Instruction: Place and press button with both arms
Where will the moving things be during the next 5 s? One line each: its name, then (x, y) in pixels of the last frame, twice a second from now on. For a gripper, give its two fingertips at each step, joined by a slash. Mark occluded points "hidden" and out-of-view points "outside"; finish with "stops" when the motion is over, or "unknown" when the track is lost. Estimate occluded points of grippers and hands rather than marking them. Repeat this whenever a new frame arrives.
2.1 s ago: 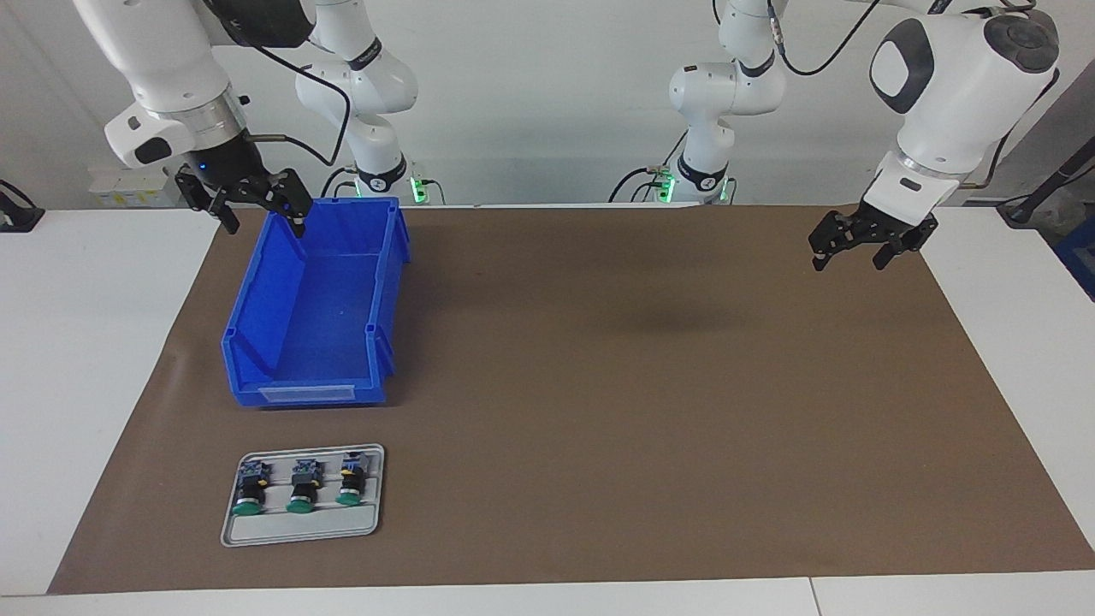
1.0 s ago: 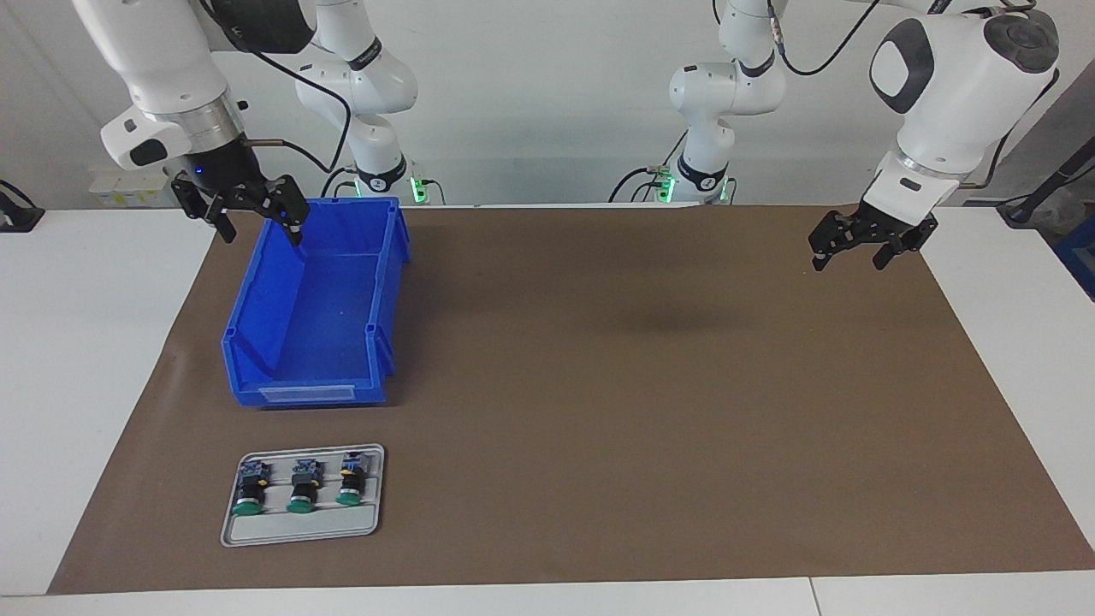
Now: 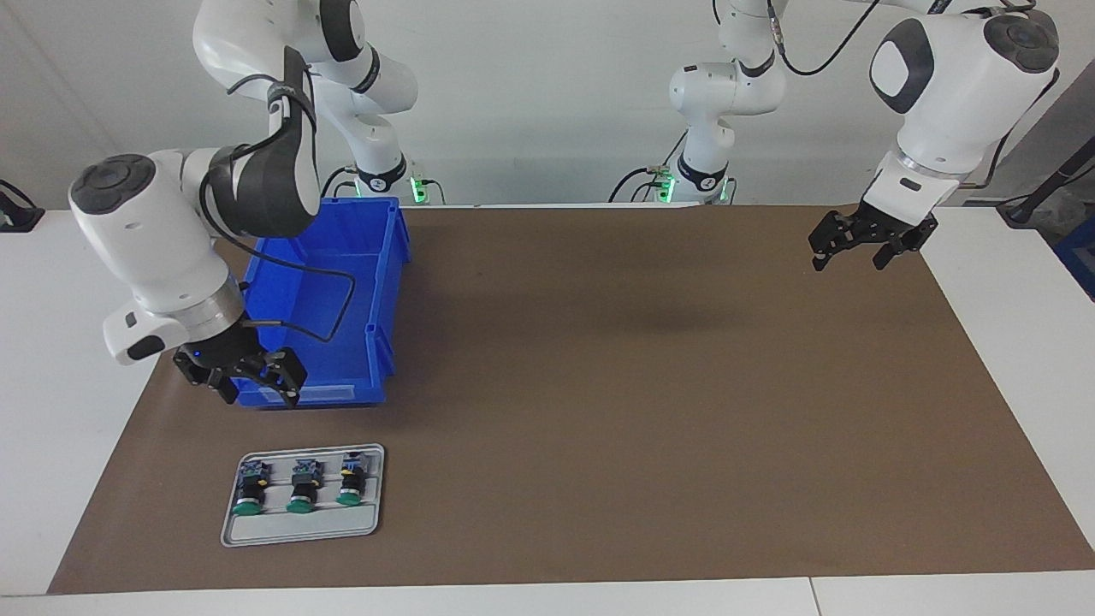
green push button: (305, 486) (305, 486) (305, 486) (305, 486) (292, 485) (328, 460) (415, 412) (501, 364) (568, 328) (599, 326) (622, 329)
robot's right gripper: (235, 394)/(292, 398) (241, 456)/(293, 462) (266, 484)/(314, 489) (279, 491)/(323, 495) (283, 492)/(306, 495) (273, 445)/(294, 453) (378, 399)/(392, 414) (489, 363)/(497, 380) (563, 323)/(568, 341) (604, 320)/(606, 336) (616, 326)/(618, 342)

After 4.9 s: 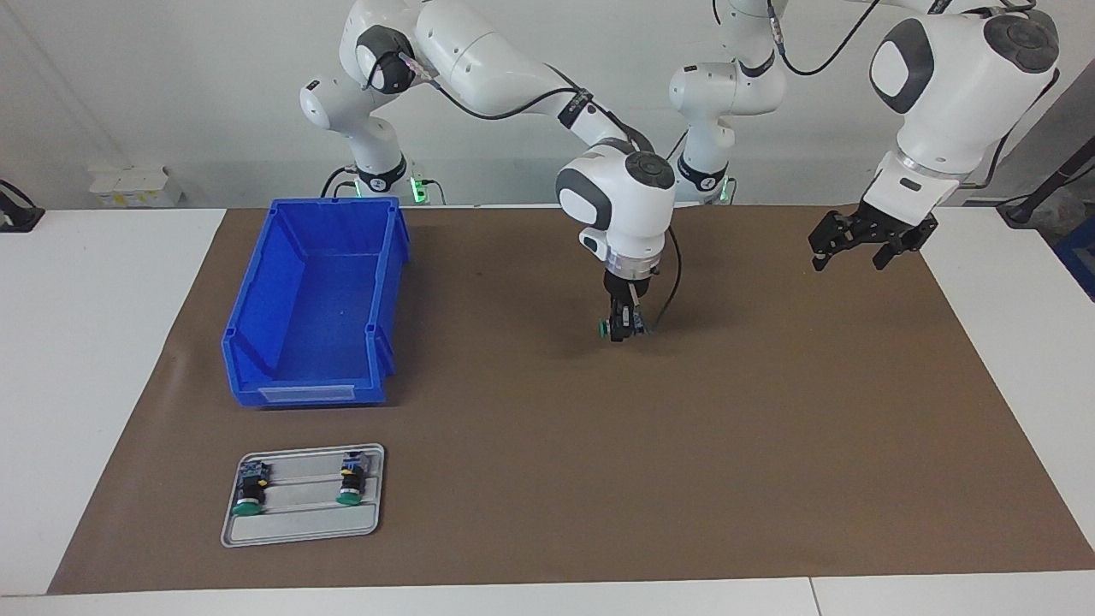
robot's left gripper: (822, 265)/(879, 263) (790, 272)/(851, 277) (757, 270)/(812, 299) (684, 290)/(717, 329) (629, 303)/(647, 343) (613, 314)/(627, 352) (611, 322)/(625, 359) (602, 326)/(616, 360) (599, 327)/(612, 360) (600, 336)/(607, 354) (604, 342)/(609, 354)
robot's right gripper: (615, 325)/(616, 341) (613, 332)/(613, 347) (615, 314)/(615, 349) (583, 301)/(583, 338) (508, 291)/(514, 331) (415, 276)/(434, 314) (329, 271)/(372, 295) (258, 264)/(316, 274) (236, 248)/(301, 249) (233, 245)/(298, 248) (215, 239)/(277, 244)

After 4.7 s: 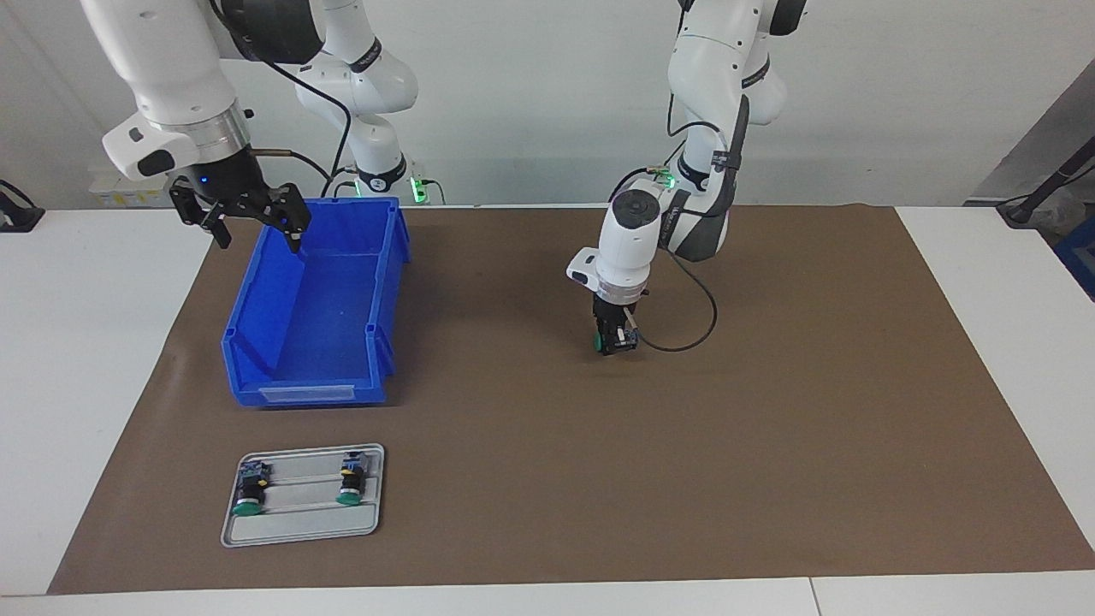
green push button: (616, 341) (622, 341) (633, 341) (659, 343) (663, 348) (663, 353) (662, 357) (661, 342) (661, 326) (657, 317) (644, 329)
robot's left gripper: (601, 339)/(607, 353) (607, 343)/(613, 356) (642, 339)/(648, 352) (648, 342)/(655, 356) (645, 348)/(655, 362) (654, 353)/(664, 369) (650, 353)/(660, 368) (655, 331)/(663, 346) (656, 314)/(663, 329) (649, 312)/(656, 327) (634, 323)/(641, 338)

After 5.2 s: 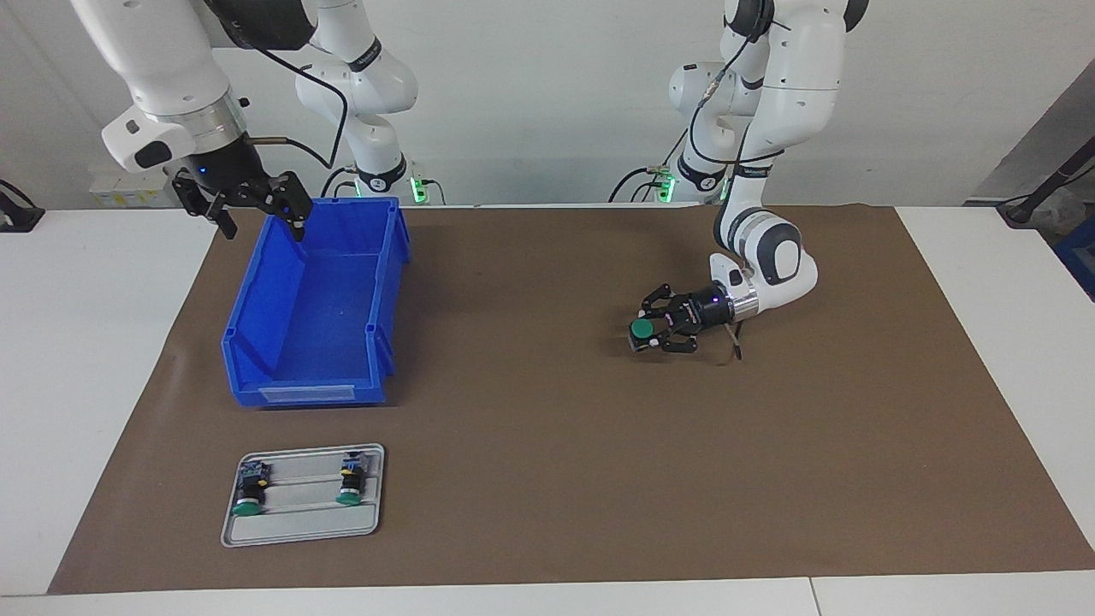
robot's left gripper: (631, 329)/(637, 344) (624, 328)/(630, 343) (622, 327)/(628, 342) (621, 317)/(635, 349) (621, 312)/(636, 349) (617, 305)/(632, 344) (619, 302)/(634, 341) (653, 307)/(671, 346) (697, 317)/(719, 355) (720, 325)/(741, 370) (770, 297)/(792, 350)

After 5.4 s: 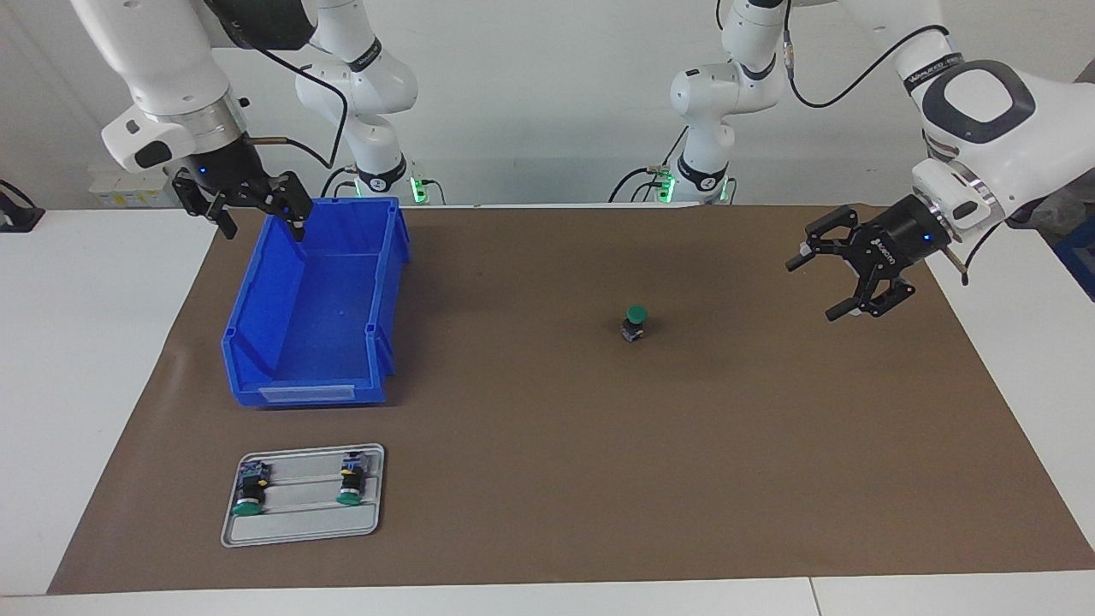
robot's left gripper: (792, 269)/(830, 315) (720, 260)/(777, 283) (663, 271)/(681, 274) (646, 306)/(646, 306) (636, 310)/(636, 310) (635, 312)/(635, 312) (638, 308)/(638, 308) (703, 293)/(705, 293) (787, 269)/(808, 270) (775, 263)/(835, 265) (794, 258)/(852, 259)
robot's right gripper: (235, 234)/(298, 237) (235, 234)/(298, 237) (235, 234)/(298, 237) (235, 234)/(298, 237) (235, 234)/(298, 237) (235, 234)/(298, 237) (235, 234)/(298, 237) (256, 234)/(320, 235) (358, 231)/(416, 235) (454, 232)/(506, 240) (530, 260)/(577, 273)

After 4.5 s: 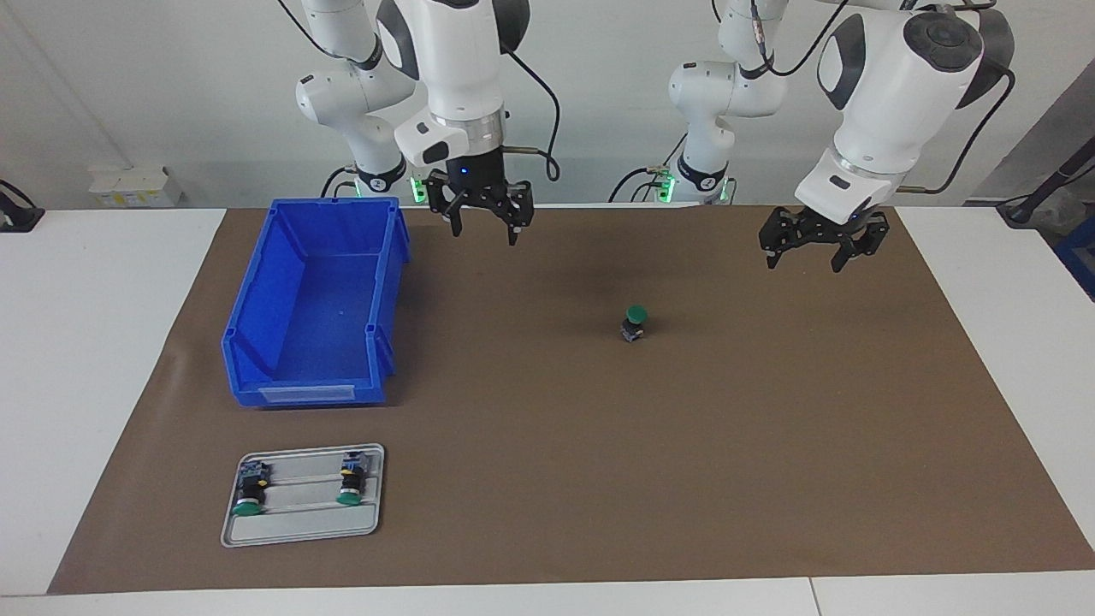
robot's left gripper: (775, 263)/(835, 265) (794, 258)/(852, 258) (772, 244)/(831, 247) (776, 221)/(836, 224) (780, 224)/(837, 224) (804, 231)/(861, 226) (813, 230)/(871, 224) stops
robot's right gripper: (455, 232)/(507, 240) (531, 260)/(577, 274) (583, 285)/(625, 301) (615, 306)/(651, 324) (620, 305)/(652, 325) (618, 314)/(648, 335) (618, 311)/(647, 332) (621, 308)/(649, 327) (623, 310)/(646, 326) (628, 313)/(642, 323) (604, 298)/(619, 308)

